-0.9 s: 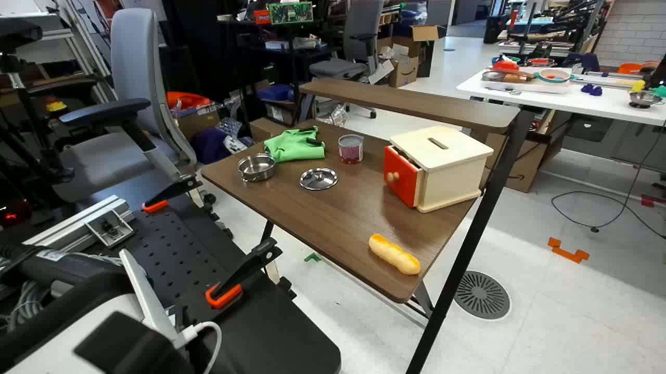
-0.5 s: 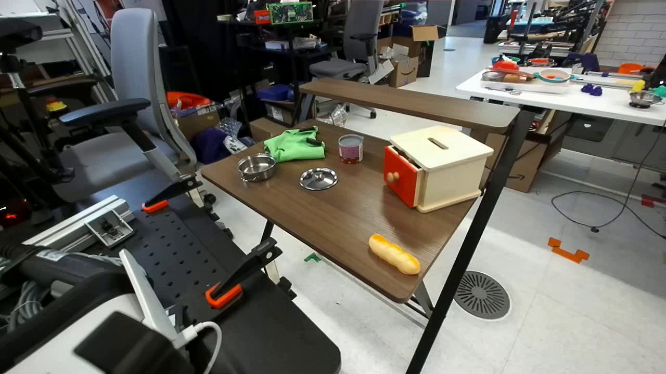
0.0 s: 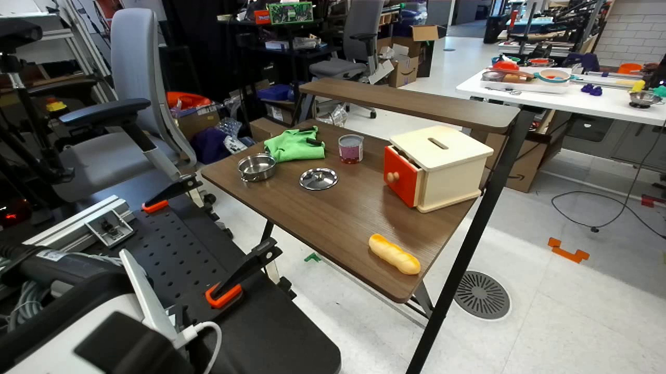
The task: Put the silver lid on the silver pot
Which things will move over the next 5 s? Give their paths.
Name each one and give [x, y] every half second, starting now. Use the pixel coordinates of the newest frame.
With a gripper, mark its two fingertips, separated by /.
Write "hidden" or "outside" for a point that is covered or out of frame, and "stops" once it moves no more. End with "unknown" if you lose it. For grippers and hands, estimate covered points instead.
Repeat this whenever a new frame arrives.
gripper: outside outside [216, 43]/[193, 39] [274, 129]/[254, 111] [301, 173]/[288, 152] [314, 182]/[304, 163] [320, 184]/[310, 165] [320, 184]/[310, 165] [322, 183]/[312, 164] [323, 187]/[314, 168] [326, 186]/[317, 168]

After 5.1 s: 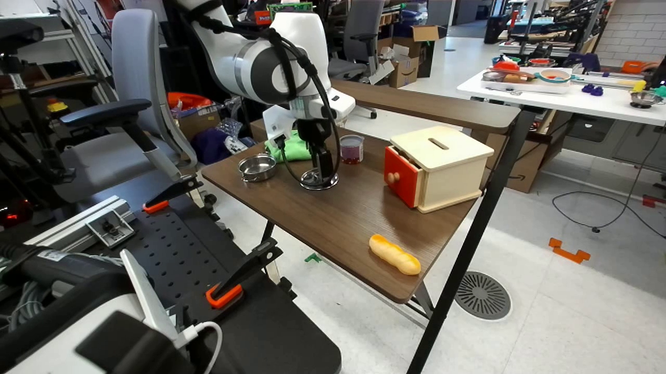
silver lid: [318, 179] [319, 179] [321, 179] [319, 167] [309, 145] [287, 146] [265, 147] [251, 149] [253, 153] [254, 157] [256, 161]
gripper: [327, 185]/[318, 167] [327, 182]/[323, 174] [327, 178]/[325, 175] [327, 169]/[325, 166] [313, 139]/[311, 136] [283, 136]/[280, 133] [266, 143]/[263, 140] [259, 150]/[256, 147] [263, 155]/[259, 153] stops

